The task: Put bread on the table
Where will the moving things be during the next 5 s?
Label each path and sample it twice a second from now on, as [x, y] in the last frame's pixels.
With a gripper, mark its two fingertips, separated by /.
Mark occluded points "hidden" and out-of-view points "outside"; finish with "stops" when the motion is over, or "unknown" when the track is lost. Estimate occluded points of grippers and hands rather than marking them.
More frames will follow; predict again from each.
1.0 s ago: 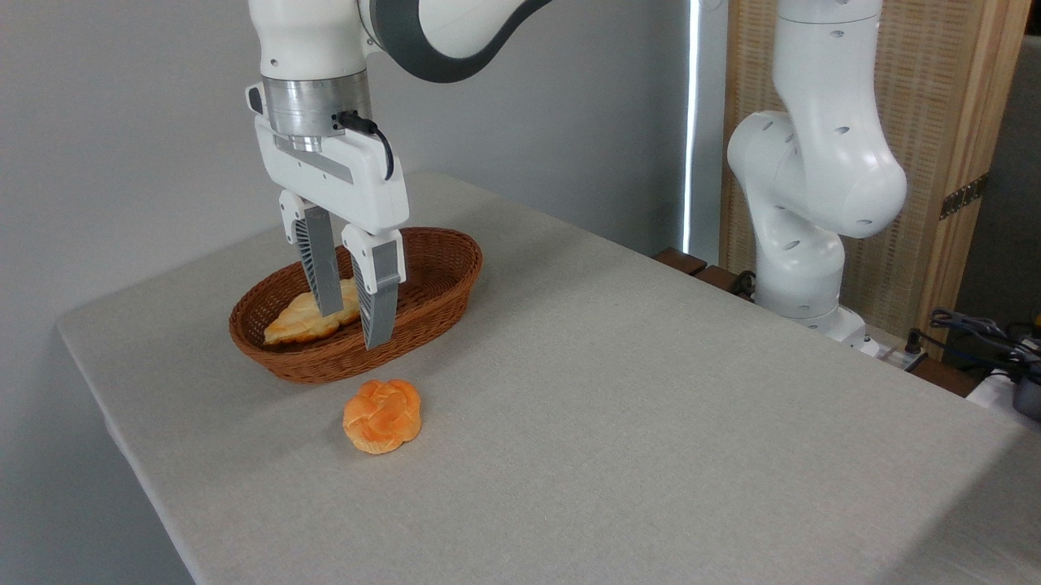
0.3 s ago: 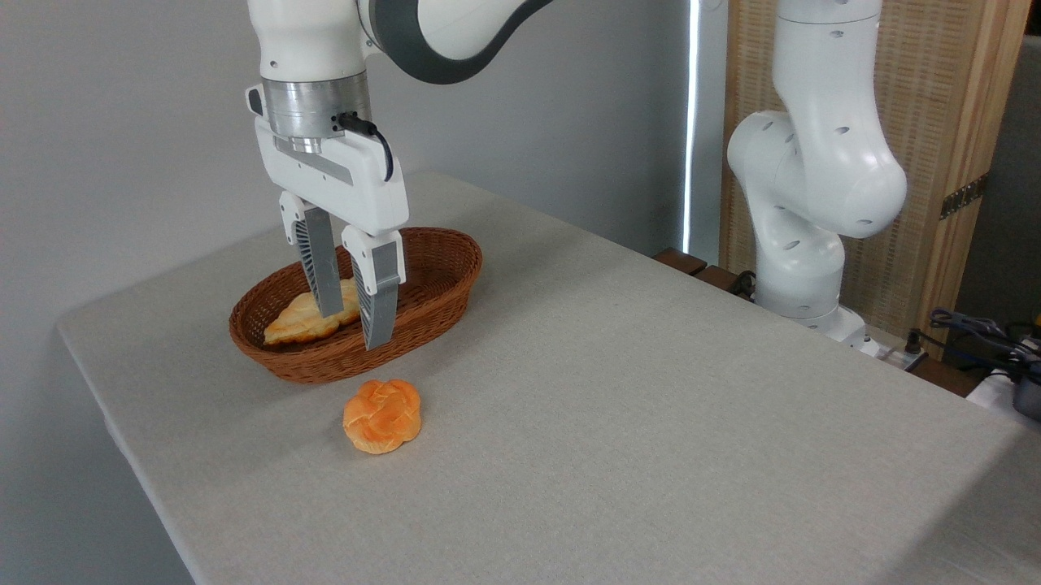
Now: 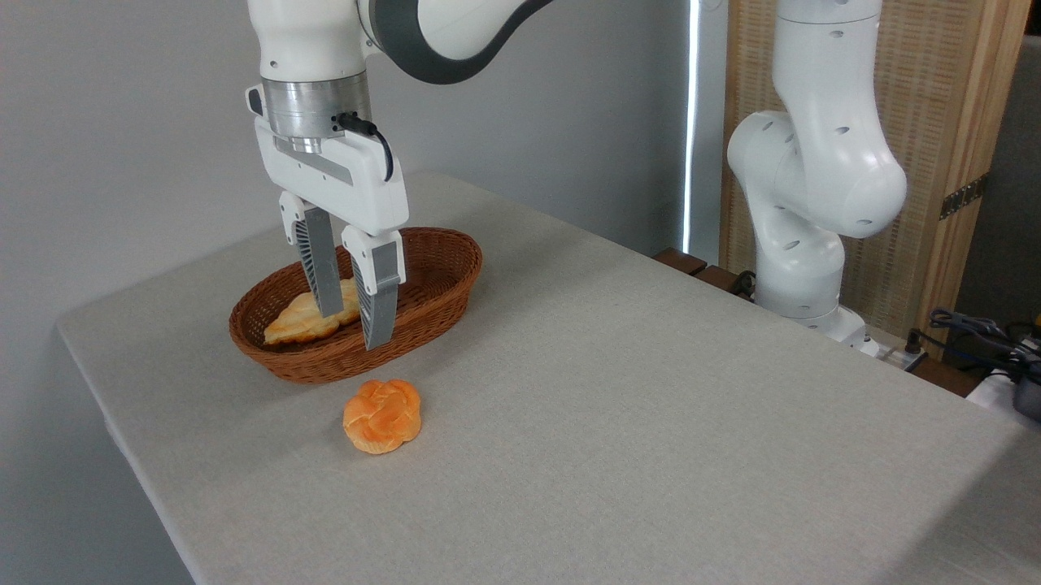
long golden bread: [320, 312] [320, 312] [320, 312] [320, 312] [320, 312] [319, 309] [320, 309] [319, 295] [316, 277] [314, 260] [389, 286]
robot gripper: [330, 314]/[376, 346] [330, 315]/[376, 348] [320, 296]/[361, 325] [313, 294]/[351, 326] [306, 293]/[340, 328] [303, 291]/[332, 325] [305, 300]/[332, 333] [303, 286]/[327, 317] [300, 267]/[321, 294] [296, 247]/[316, 271] [369, 276]/[392, 300]

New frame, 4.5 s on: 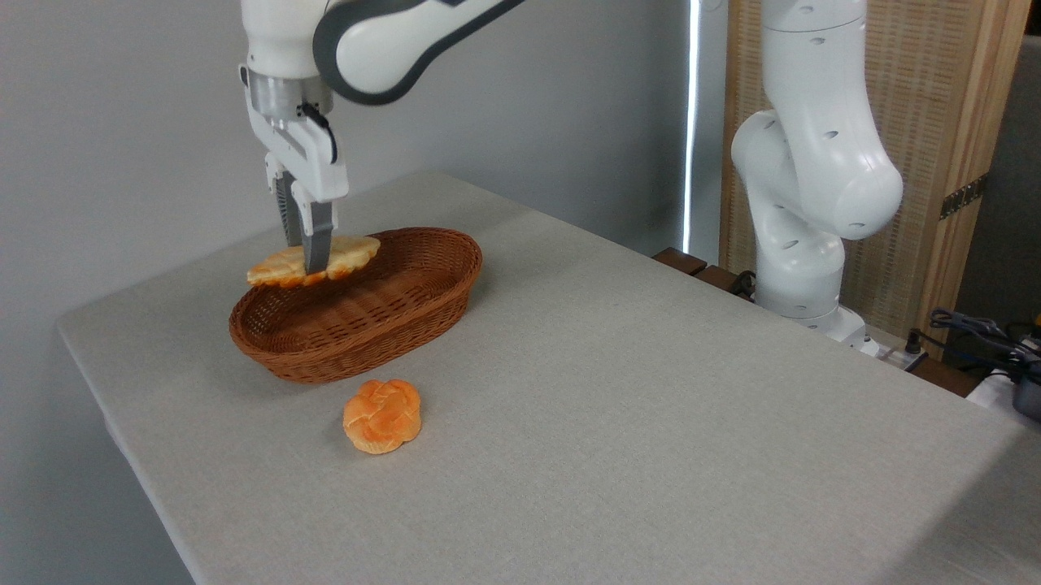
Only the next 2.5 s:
long golden bread: [314, 260] [389, 286] [464, 313] [483, 348] [476, 365] [475, 367]
robot gripper: [296, 247]/[316, 271] [369, 276]/[392, 300] [441, 305]/[469, 330] [458, 325]/[492, 357] [416, 323]/[454, 357] [356, 300]/[392, 339]

